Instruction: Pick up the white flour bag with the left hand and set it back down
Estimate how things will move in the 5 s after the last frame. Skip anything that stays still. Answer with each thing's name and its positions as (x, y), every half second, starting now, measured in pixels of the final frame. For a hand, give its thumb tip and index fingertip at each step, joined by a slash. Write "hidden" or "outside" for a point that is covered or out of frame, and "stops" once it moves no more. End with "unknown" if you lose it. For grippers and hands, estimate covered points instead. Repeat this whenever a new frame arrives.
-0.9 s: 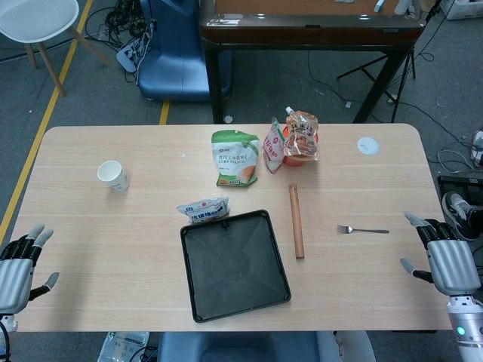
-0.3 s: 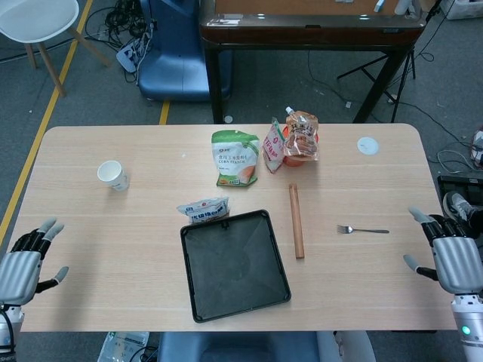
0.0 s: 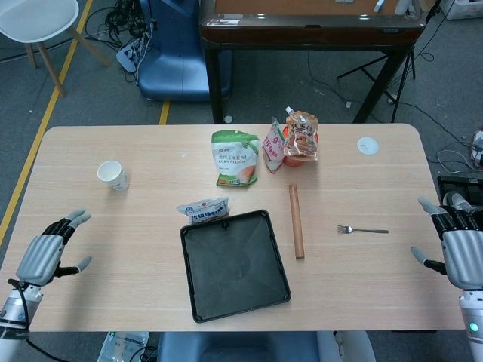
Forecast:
white flour bag: (205, 210) (205, 210) (205, 210) (206, 211) (207, 212) (208, 210) (208, 206) (212, 200) (215, 211) (209, 221) (198, 227)
left robot hand: (91, 258)/(90, 216) (138, 241)/(141, 196) (168, 232)/(171, 190) (191, 228)/(194, 188) (206, 226)/(208, 187) (207, 221)/(209, 187) (208, 216)/(210, 193) (205, 209)/(213, 187) (204, 218)/(216, 195) (199, 226)/(214, 208) (193, 231)/(210, 222)
right robot hand: (412, 247)/(419, 198) (414, 250)/(422, 201) (418, 253)/(426, 204) (423, 255)/(432, 207) (429, 257)/(439, 209) (431, 258)/(443, 210) (434, 257)/(445, 210) (429, 256)/(439, 210) (427, 257)/(437, 211) (428, 260)/(438, 214) (429, 261)/(440, 215)

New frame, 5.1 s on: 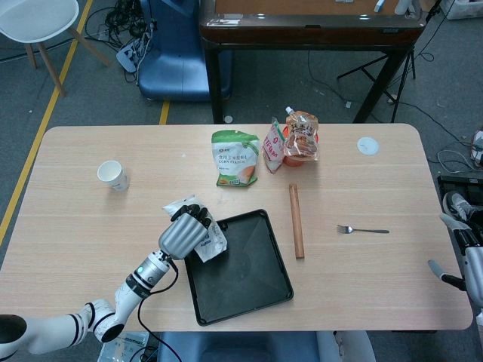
white flour bag: (196, 228) (190, 231) (195, 226) (204, 211) (202, 204) (204, 204) (209, 210) (208, 214) (209, 219) stops
left robot hand: (192, 232)/(209, 225) (188, 235)/(205, 228) (190, 231)/(204, 218) (195, 223)/(199, 199) (198, 216)/(195, 192) (201, 216)/(197, 190) (204, 222)/(206, 195) (202, 226)/(208, 194) (199, 227)/(206, 193) (187, 220)/(193, 184) (151, 218)/(152, 176)
right robot hand: (429, 261)/(440, 215) (430, 261)/(442, 215) (432, 261)/(443, 215) (433, 262)/(445, 216) (432, 262)/(444, 216) (432, 262)/(444, 216) (433, 261)/(445, 216) (433, 262)/(445, 216) (431, 260)/(443, 215) (427, 258)/(437, 213) (412, 256)/(417, 213)

